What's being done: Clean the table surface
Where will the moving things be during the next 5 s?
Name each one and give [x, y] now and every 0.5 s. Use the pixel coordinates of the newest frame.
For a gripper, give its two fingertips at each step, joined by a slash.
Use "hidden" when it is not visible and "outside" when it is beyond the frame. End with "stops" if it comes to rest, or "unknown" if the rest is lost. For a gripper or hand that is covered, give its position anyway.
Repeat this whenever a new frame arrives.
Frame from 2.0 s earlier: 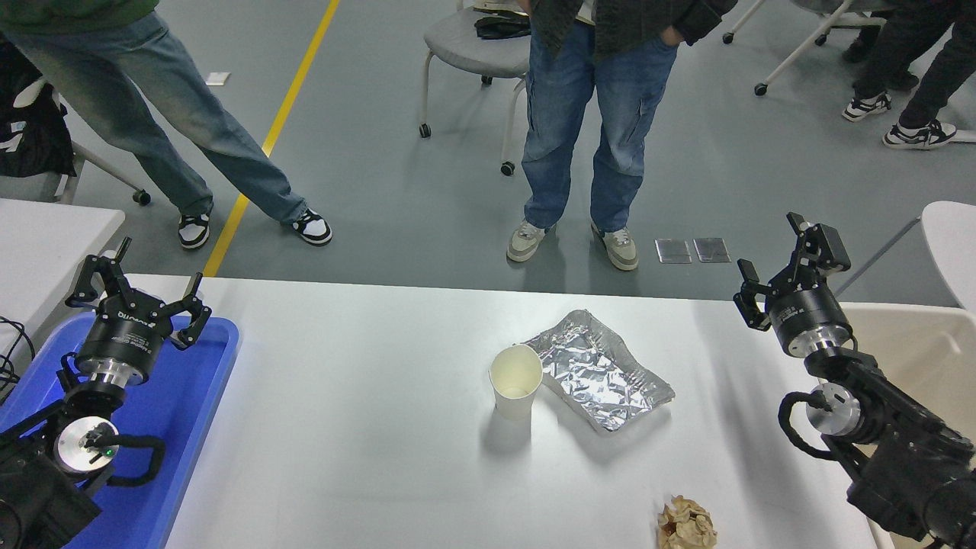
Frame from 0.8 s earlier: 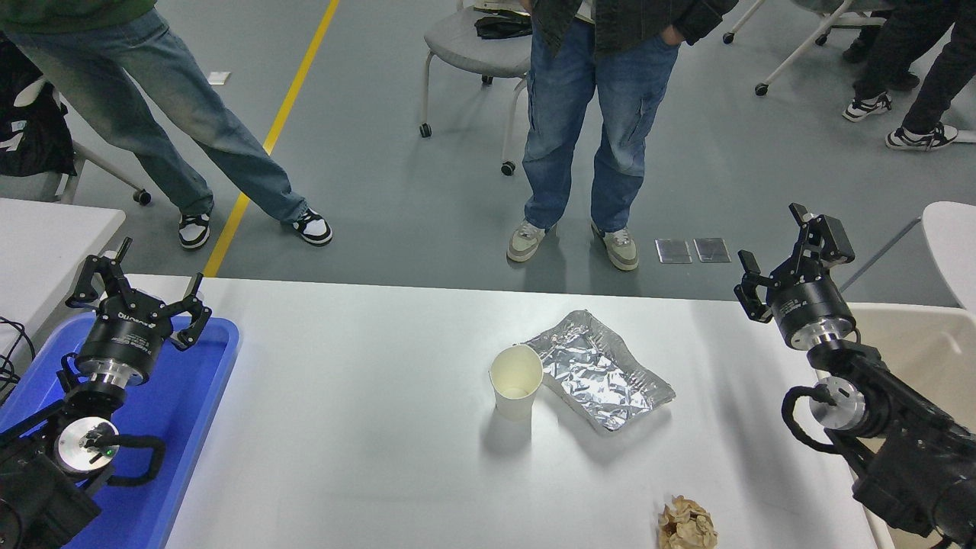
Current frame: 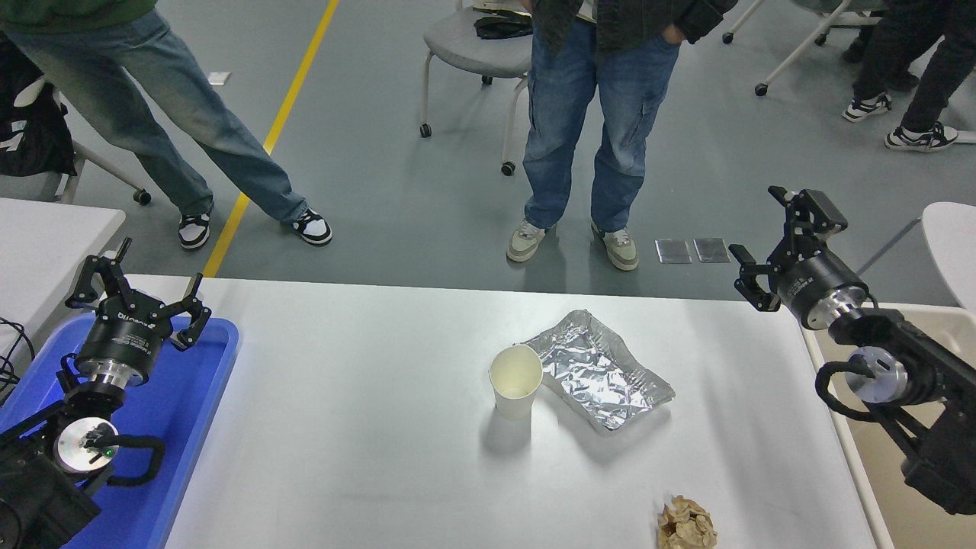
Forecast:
white paper cup: [515, 381] [515, 381] [515, 381] [515, 381] [515, 381] [515, 381] [528, 378] [539, 365] [574, 301] [638, 229] [782, 227]
robot's right gripper: [776, 185]/[737, 238] [655, 224]/[652, 282] [546, 287]/[585, 321] [512, 350]/[567, 351] [504, 369]/[557, 361] [529, 367]/[529, 367] [534, 365]/[534, 365] [548, 350]/[548, 350] [583, 281]/[583, 281] [651, 209]/[651, 209] [804, 207]/[804, 207]

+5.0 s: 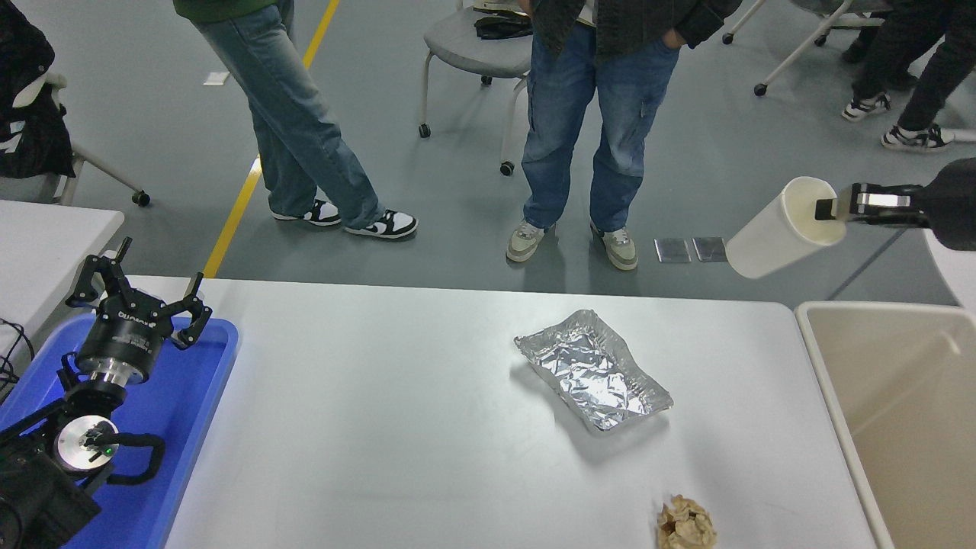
white paper cup: [785, 227] [908, 265] [970, 353] [961, 422] [938, 454] hidden hidden hidden hidden hidden hidden
robot's right gripper: [807, 208]/[807, 208] [937, 253]/[937, 253] outside outside [957, 427]/outside [956, 402]/outside [972, 294]/outside [914, 217]/[880, 271] [814, 213]/[767, 260] [805, 222]/[754, 262] [750, 197]/[715, 245]

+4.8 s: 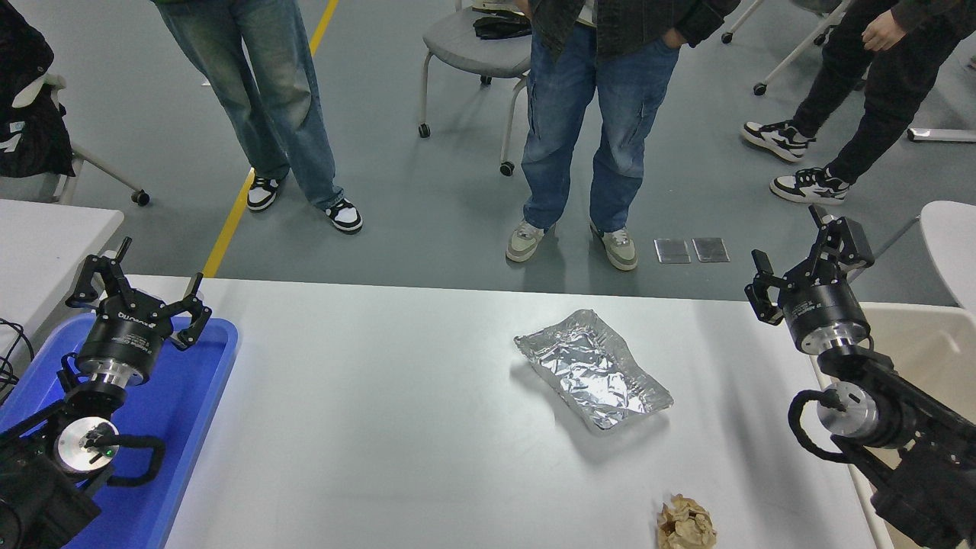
silver foil pouch: [593, 372] [593, 372] [593, 372] [593, 372] [593, 372] [593, 372] [592, 369] [596, 332] [598, 241] [674, 210] [868, 219]
robot's right gripper: [812, 203]/[760, 244] [643, 230]/[648, 270] [579, 317]/[621, 316] [590, 359]/[631, 329] [585, 373]/[622, 339] [609, 363]/[618, 356] [617, 368]/[617, 368] [619, 329]/[619, 329] [620, 257]/[620, 257] [680, 226]/[680, 226] [880, 241]/[880, 241]

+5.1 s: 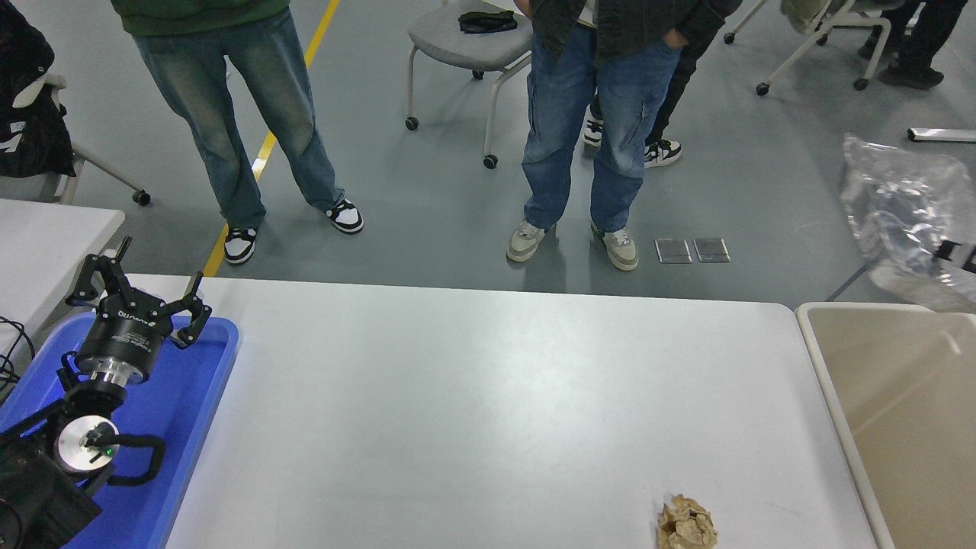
silver foil pouch: [912, 223] hidden [973, 364] [961, 391] [949, 436] [946, 448] hidden hidden hidden hidden hidden
robot's right gripper: [924, 247]/[924, 247] outside outside outside outside outside outside outside [928, 258]/[860, 295] [869, 239]/[804, 272] [847, 231]/[786, 266]

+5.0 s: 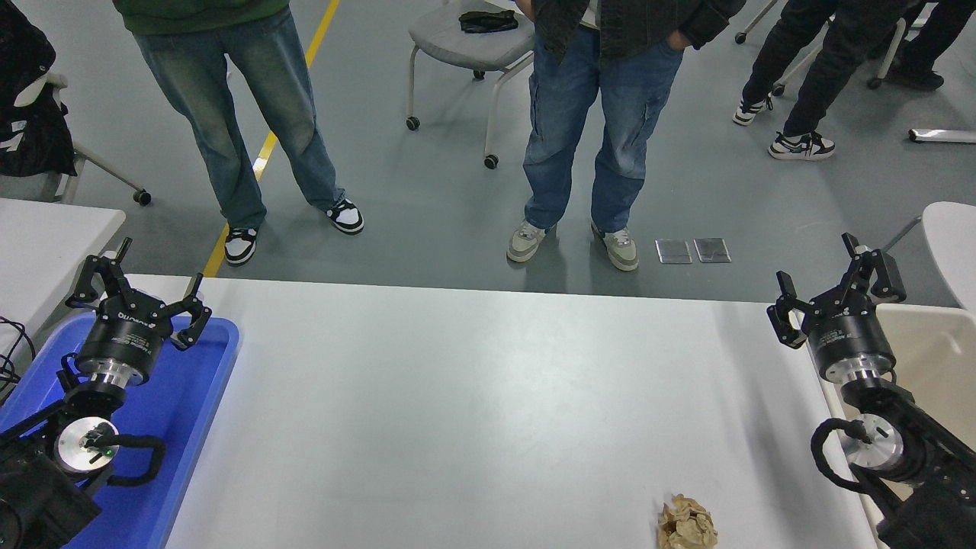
robot's right gripper: [847, 231]/[786, 266] [789, 199]/[746, 251] [694, 280]/[703, 316] [649, 411]/[685, 396] [650, 469]/[678, 422] [661, 484]/[693, 435] [632, 542]/[668, 495] [635, 547]/[668, 499] outside/[684, 504] outside/[702, 520] outside/[691, 517]

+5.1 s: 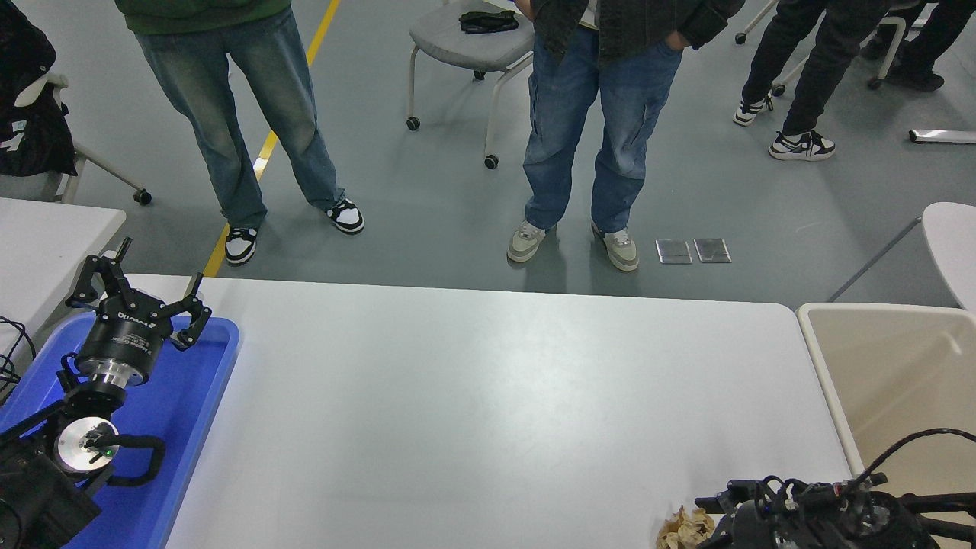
crumpled brown paper ball: [688, 534] [688, 535] [682, 522] [697, 472] [725, 367] [750, 262] [888, 170] hidden hidden hidden [973, 383]
robot's right gripper: outside/[690, 516] outside/[682, 534] [670, 533]/[670, 533] [677, 496]/[677, 496] [698, 376]/[698, 376] [723, 263]/[723, 263] [861, 164]/[861, 164] outside outside outside outside

